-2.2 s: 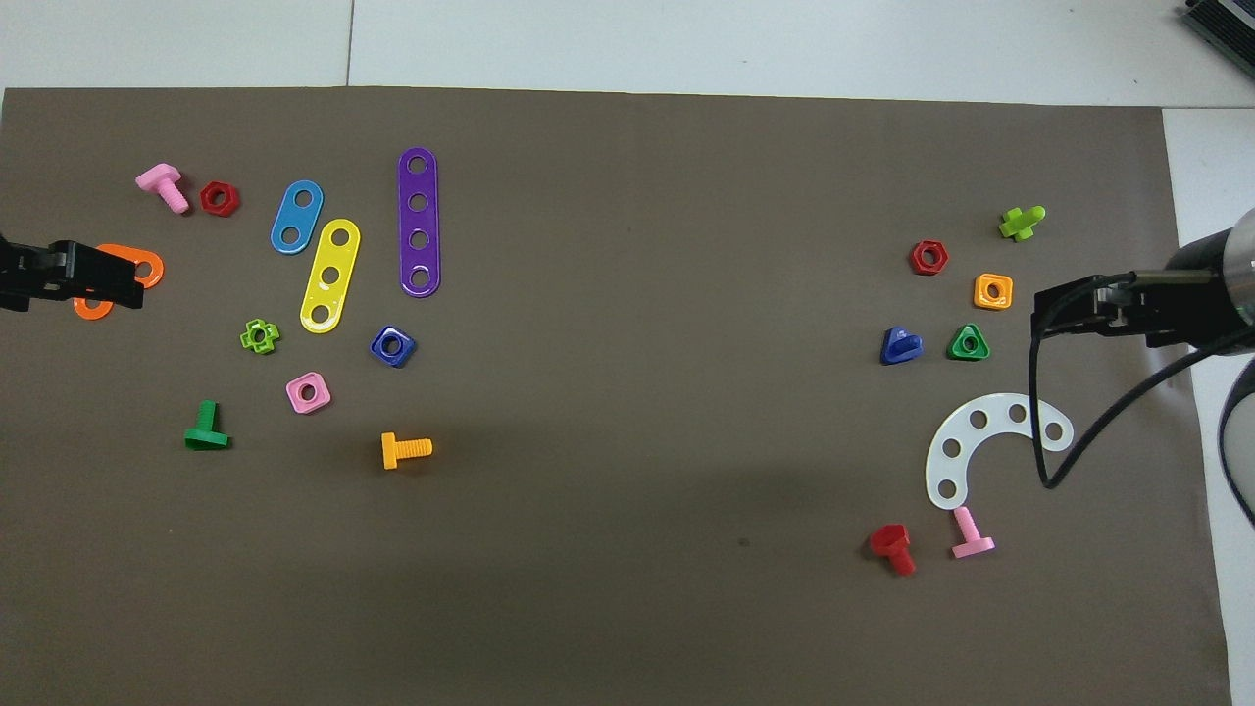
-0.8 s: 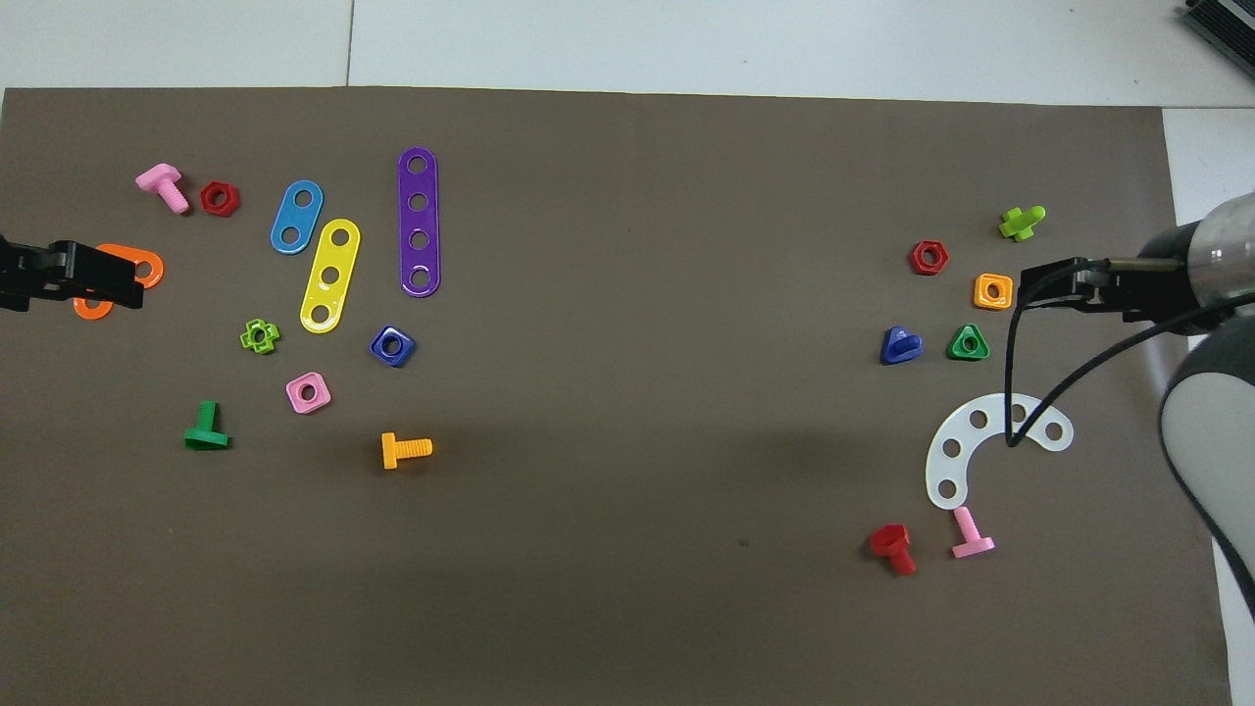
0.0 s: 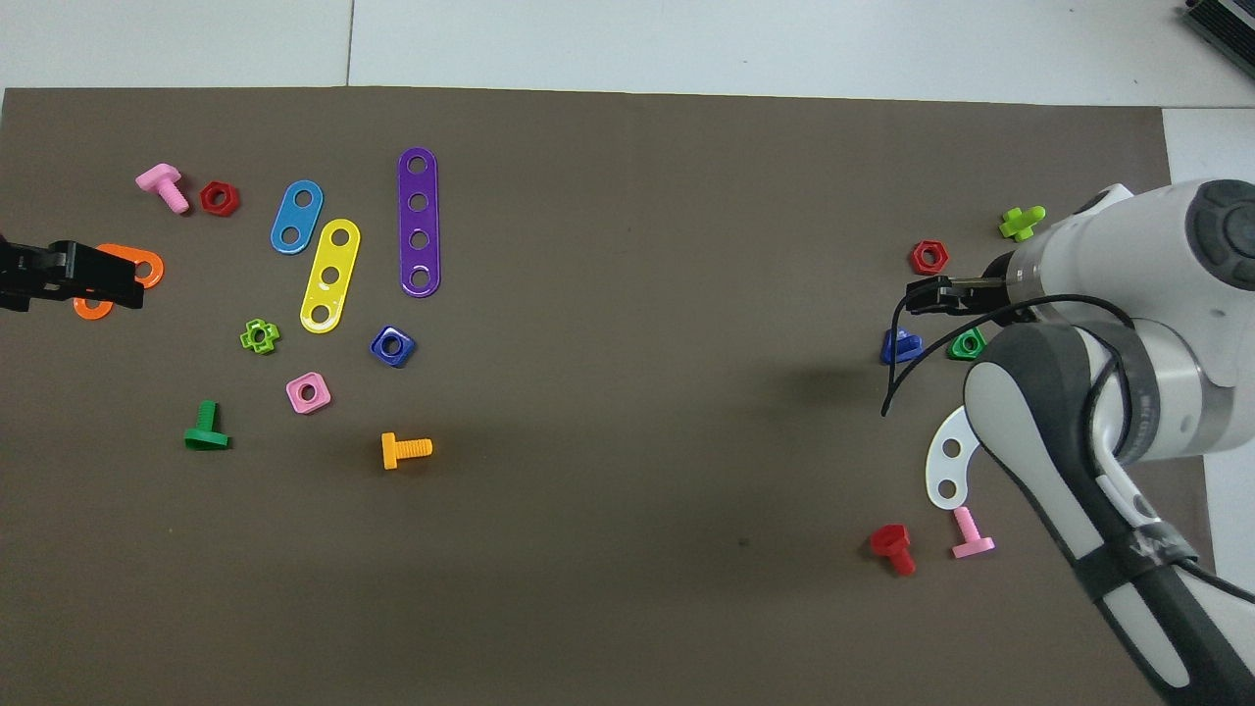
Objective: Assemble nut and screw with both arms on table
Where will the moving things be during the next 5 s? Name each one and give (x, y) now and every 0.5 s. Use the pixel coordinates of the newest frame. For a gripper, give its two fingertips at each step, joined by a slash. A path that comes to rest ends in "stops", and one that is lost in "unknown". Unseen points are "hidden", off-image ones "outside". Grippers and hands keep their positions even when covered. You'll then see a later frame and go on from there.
blue triangle-head screw: (900, 347) (900, 347) (900, 347) (899, 346) (867, 341) (798, 335) hidden hidden (637, 384) stops
robot's left gripper: (128, 293)/(19, 297) (128, 293)/(19, 297) (128, 293)/(19, 297) (128, 293)/(19, 297) (128, 293)/(19, 297) (134, 294)/(25, 297) (200, 290)/(100, 289) (357, 265)/(283, 253) (398, 323)/(348, 293) (419, 357)/(376, 323) (409, 364)/(373, 333)
robot's right gripper: (996, 309)/(918, 305) (954, 319)/(885, 316) (946, 338)/(879, 342) (920, 343)/(894, 346) (897, 336)/(883, 339) (760, 342)/(746, 342) (663, 364)/(648, 363) (662, 384)/(630, 383) (748, 352)/(669, 341) (909, 308)/(825, 276) (1029, 306)/(936, 294)

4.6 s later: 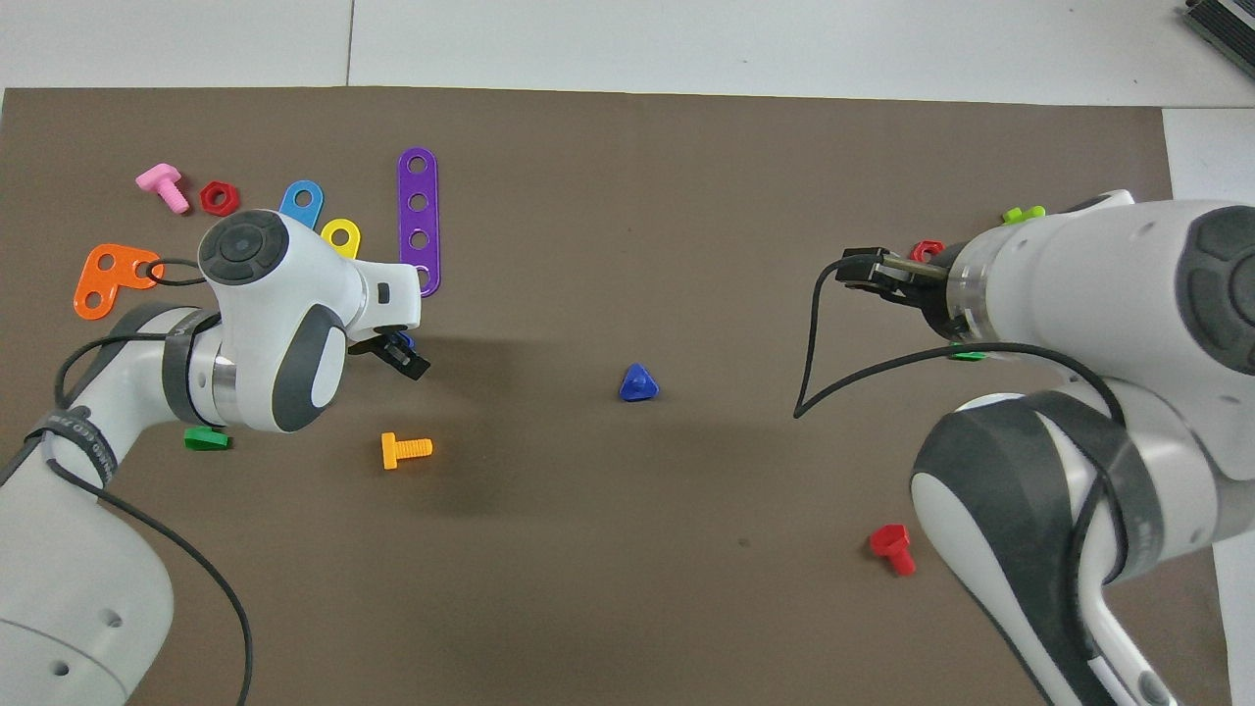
blue square nut: (392, 347) (396, 349) (409, 342) (519, 336) (604, 364) (649, 380) hidden hidden hidden (641, 402) (641, 402)
robot's left gripper: (415, 359)/(374, 326) (404, 359)/(377, 336) (419, 347)/(389, 337) (532, 332)/(498, 334) (636, 371)/(601, 373) (657, 380)/(623, 381) (658, 386)/(624, 387) (658, 403)/(625, 404) (668, 397)/(616, 399) (603, 310)/(529, 324) (291, 251)/(208, 272)
robot's right gripper: (939, 307)/(853, 278) (1049, 305)/(955, 298) (1083, 309)/(984, 311) (1126, 306)/(1026, 311) (1135, 307)/(1030, 317) (1132, 312)/(1028, 321) stops

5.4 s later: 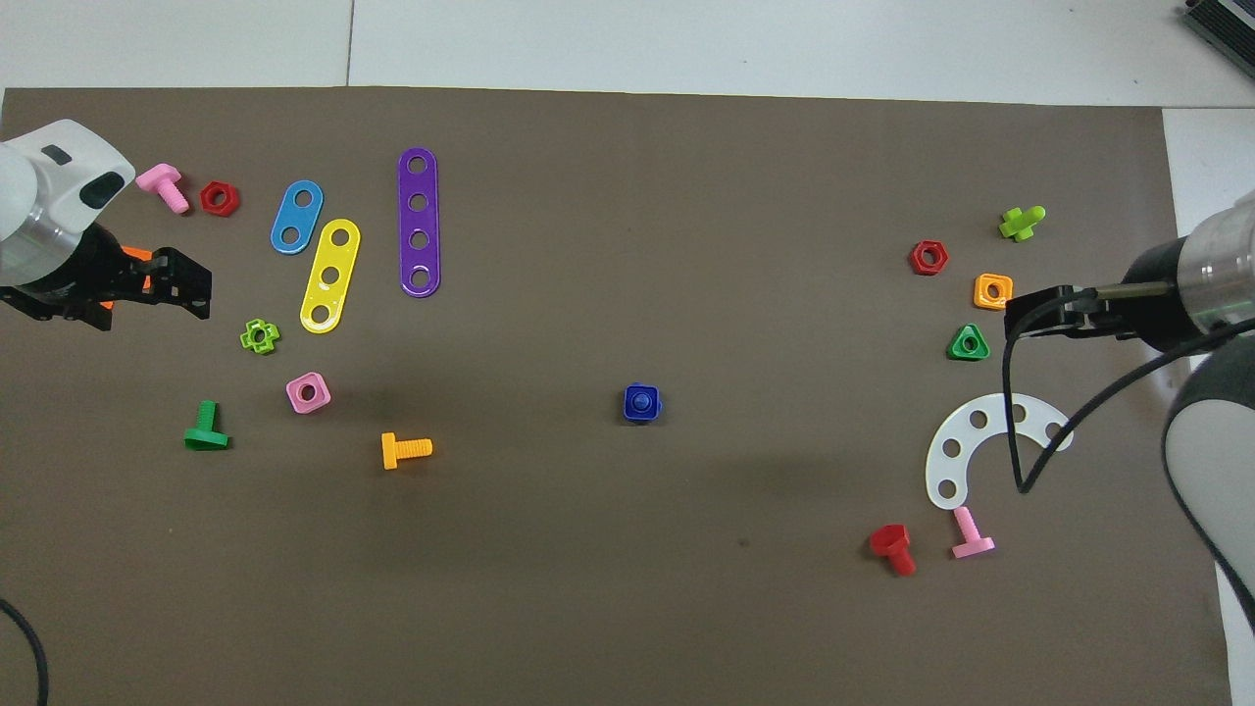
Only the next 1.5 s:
robot's left gripper: (197, 307)/(103, 319) (152, 293)/(45, 305) (141, 287)/(37, 297) (138, 297)/(33, 308)

